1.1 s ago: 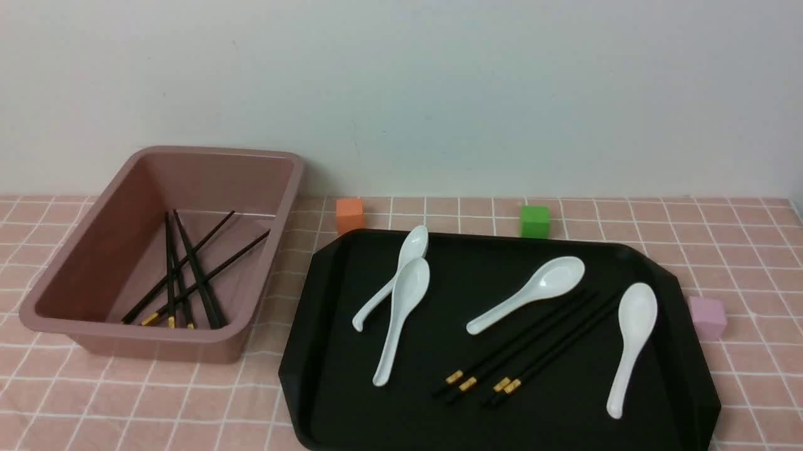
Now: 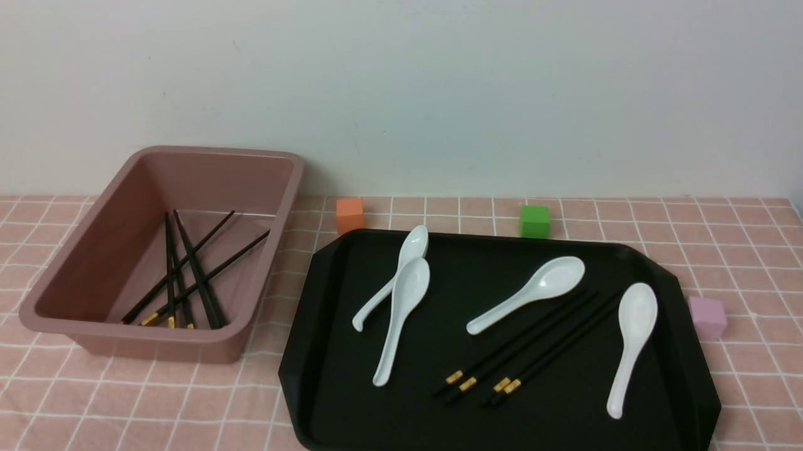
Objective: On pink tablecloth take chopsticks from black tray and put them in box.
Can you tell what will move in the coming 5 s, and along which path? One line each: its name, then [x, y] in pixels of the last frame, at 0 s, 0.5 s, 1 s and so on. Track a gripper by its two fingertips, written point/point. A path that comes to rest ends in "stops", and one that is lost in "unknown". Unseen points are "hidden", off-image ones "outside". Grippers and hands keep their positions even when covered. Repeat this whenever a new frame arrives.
pair of black chopsticks with gold bands: [514, 346] [514, 346] [514, 346] [514, 346] [514, 346] [514, 346] [513, 345] [525, 248] [399, 193] [174, 207] [235, 267]
robot's left gripper: outside [40, 425]/[44, 421] [192, 382]/[192, 382] [423, 399]/[423, 399] [460, 368]/[471, 377] [454, 369]/[479, 393] [460, 378]/[469, 387] [480, 324]/[491, 332] [254, 241]/[268, 246] [143, 268]/[158, 270] [130, 249]/[173, 254]

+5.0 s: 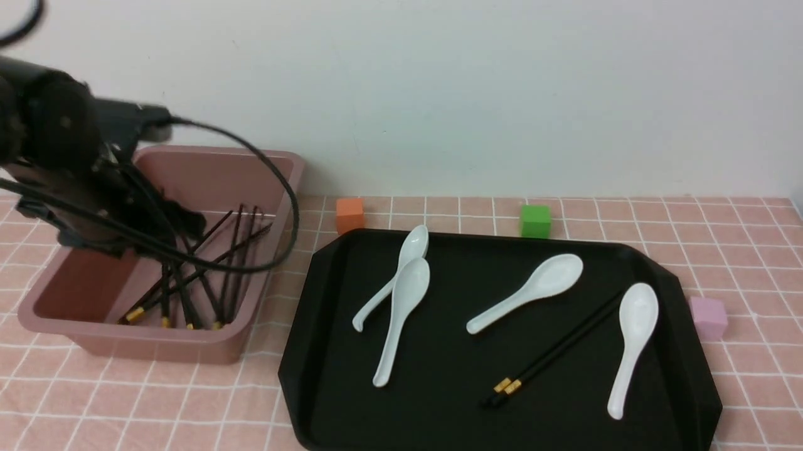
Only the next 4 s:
robot's left gripper: [130, 249]/[173, 254] outside [32, 438]/[32, 438] outside outside stops

